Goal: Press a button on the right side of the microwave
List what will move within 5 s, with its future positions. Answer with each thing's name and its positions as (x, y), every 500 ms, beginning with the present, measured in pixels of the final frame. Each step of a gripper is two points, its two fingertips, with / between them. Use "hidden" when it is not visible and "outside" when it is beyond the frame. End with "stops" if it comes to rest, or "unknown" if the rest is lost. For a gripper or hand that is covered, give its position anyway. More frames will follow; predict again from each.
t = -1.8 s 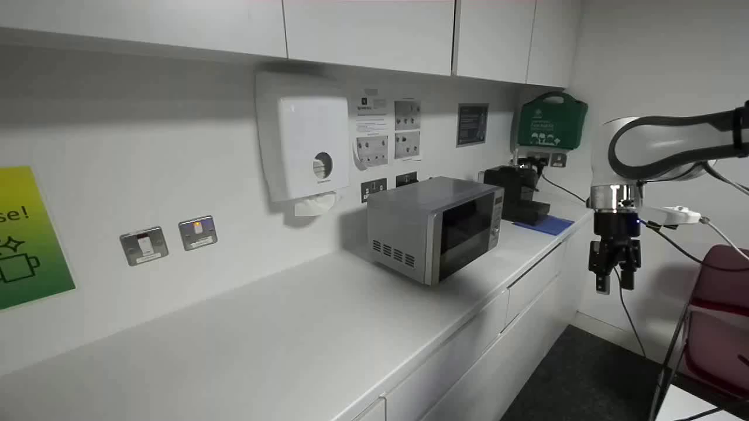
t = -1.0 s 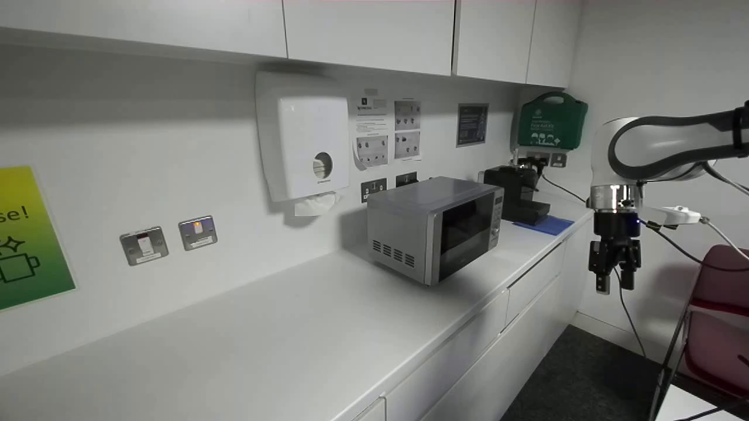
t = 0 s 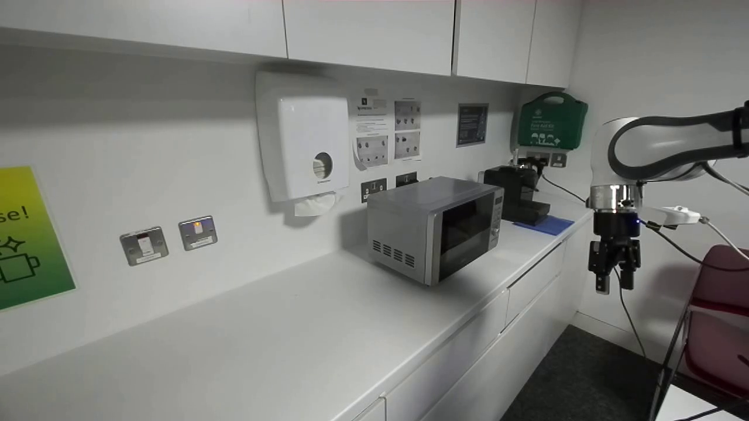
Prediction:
gripper: (625, 289)/(603, 294) (608, 270)/(583, 272) (586, 261)/(559, 250) (577, 254)/(551, 238) (567, 249)/(541, 229) (554, 235)/(535, 211) (557, 217)/(545, 192) (558, 222)/(545, 198) (555, 223)/(544, 199) (542, 215)/(536, 196) (534, 219)/(532, 215)

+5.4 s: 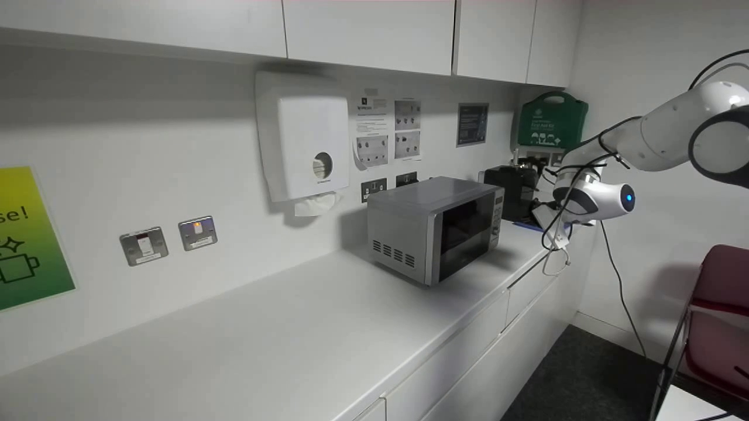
gripper: (525, 221)/(525, 221) (517, 216)/(517, 216) (513, 218)/(513, 218) (510, 217)/(510, 217) (507, 217)/(507, 217) (506, 219)/(506, 219) (503, 216)/(503, 216) (501, 215)/(501, 215) (498, 222)/(498, 222) stops

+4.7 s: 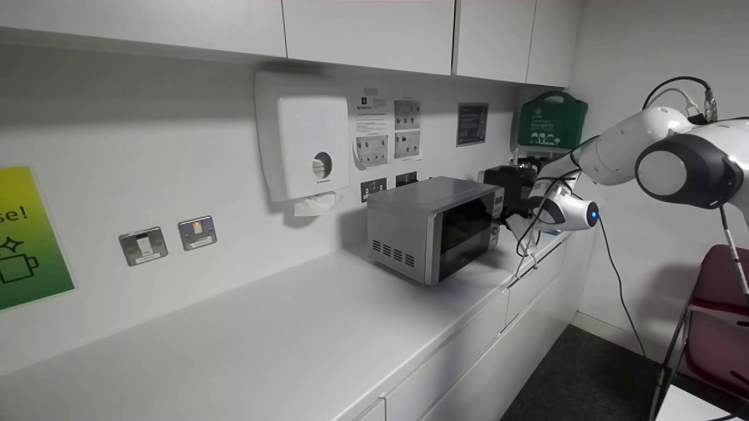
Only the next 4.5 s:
gripper: (496, 223)/(496, 223) (496, 222)/(496, 222) (496, 222)/(496, 222) (496, 223)/(496, 223) (496, 222)/(496, 222) (496, 221)/(496, 221) (498, 217)/(498, 217) (499, 218)/(499, 218) (521, 257)/(521, 257) (550, 305)/(550, 305)

